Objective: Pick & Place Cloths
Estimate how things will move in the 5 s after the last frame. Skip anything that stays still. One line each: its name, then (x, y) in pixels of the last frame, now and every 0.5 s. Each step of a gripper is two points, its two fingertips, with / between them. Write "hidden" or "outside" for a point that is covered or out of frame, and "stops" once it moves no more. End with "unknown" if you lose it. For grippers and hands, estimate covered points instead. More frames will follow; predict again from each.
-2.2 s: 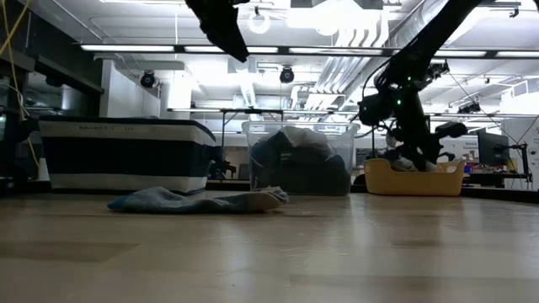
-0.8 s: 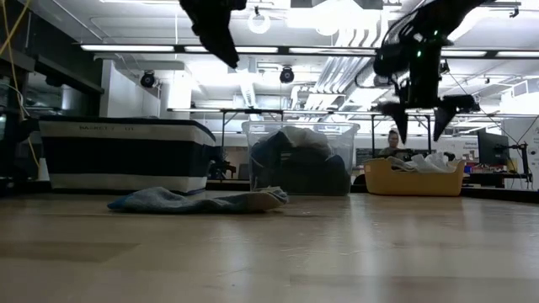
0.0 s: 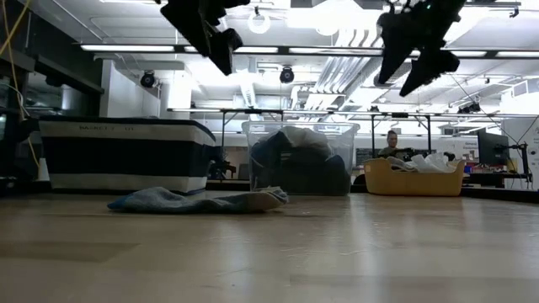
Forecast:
grey and blue sock with tag: (199, 201) (199, 201) (199, 201) (200, 201) (200, 200) (246, 125) (307, 30) (353, 2) (360, 4) (375, 19) (394, 66)
robot's left gripper: (227, 72)/(206, 54) (203, 122)/(174, 111) (187, 170)/(162, 170) (177, 208)/(152, 212) (166, 218)/(165, 218) (228, 122)/(228, 122) (296, 16)/(296, 16) outside outside outside (280, 19)/(279, 17)
robot's right gripper: (380, 85)/(401, 97) (393, 58)/(408, 80) (404, 44)/(416, 69) (414, 34)/(423, 63) (421, 28)/(429, 60) (408, 4)/(409, 42) outside outside outside outside (378, 81)/(378, 81)

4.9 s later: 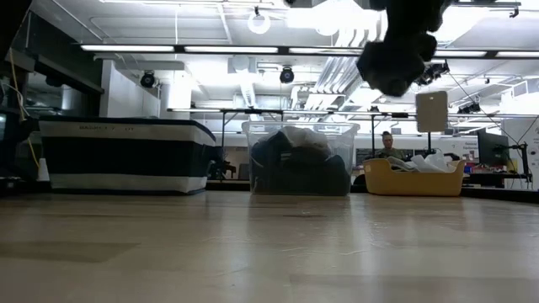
grey and blue sock with tag: (393, 62) (396, 82) (399, 101) (396, 123) (397, 141) (398, 155) (398, 162) (398, 161) stops
robot's left gripper: (291, 3)/(290, 3) (279, 40)/(280, 33) (273, 53)/(273, 47) (285, 46)/(284, 35) (272, 55)/(272, 46) (217, 43)/(219, 34) (181, 51)/(182, 41) (170, 45)/(169, 34) stops
robot's right gripper: (373, 69)/(374, 69) (384, 98)/(385, 98) (399, 109)/(400, 109) (395, 120)/(395, 120) (391, 150)/(391, 150) (396, 171)/(397, 171) (397, 183)/(397, 183) (396, 177)/(398, 177) (389, 174)/(403, 175) (385, 157)/(404, 160) (387, 133)/(404, 138)

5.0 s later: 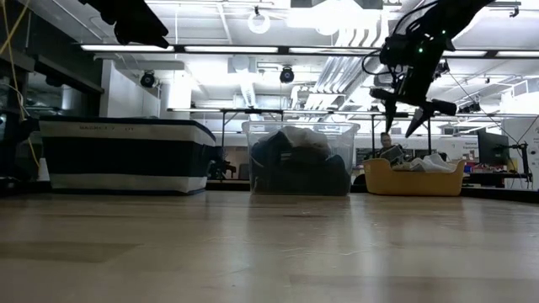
grey and blue sock with tag: (394, 159) (394, 159) (394, 159) (394, 159) (394, 159) (395, 161) (400, 163) (403, 165) stops
robot's left gripper: (169, 45)/(168, 34) (169, 45)/(168, 34) (169, 45)/(168, 33) (169, 44)/(168, 33) (169, 45)/(168, 33) (169, 45)/(168, 34) (169, 46)/(167, 35) (169, 46)/(167, 35) (169, 46)/(167, 35) (169, 46)/(167, 35) (166, 39)/(164, 21)
robot's right gripper: (387, 133)/(404, 138) (382, 134)/(400, 138) (400, 141)/(419, 142) (385, 142)/(403, 146) (399, 145)/(399, 145) (408, 167)/(408, 167) (407, 164)/(407, 164) (413, 165)/(414, 165) (409, 163)/(409, 163) (405, 140)/(405, 140) (386, 101)/(386, 101)

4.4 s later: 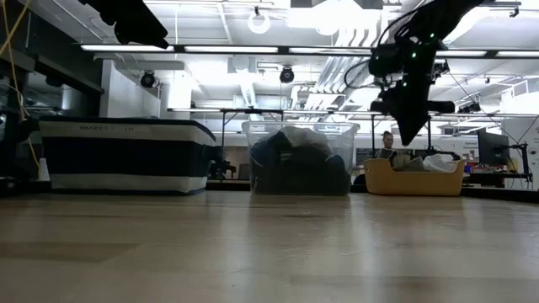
robot's left gripper: (169, 46)/(167, 35) (167, 40)/(164, 23) (182, 24)/(177, 1) (183, 26)/outside (173, 22)/outside (154, 32)/(139, 5) (136, 40)/(119, 15) (130, 62)/(115, 39) (129, 73)/(113, 52) stops
robot's right gripper: (406, 146)/(406, 146) (387, 107)/(387, 107) (400, 66)/(400, 66) outside outside outside outside (432, 31)/(432, 31) (422, 51)/(422, 51) (422, 70)/(422, 71) (422, 70)/(422, 70)

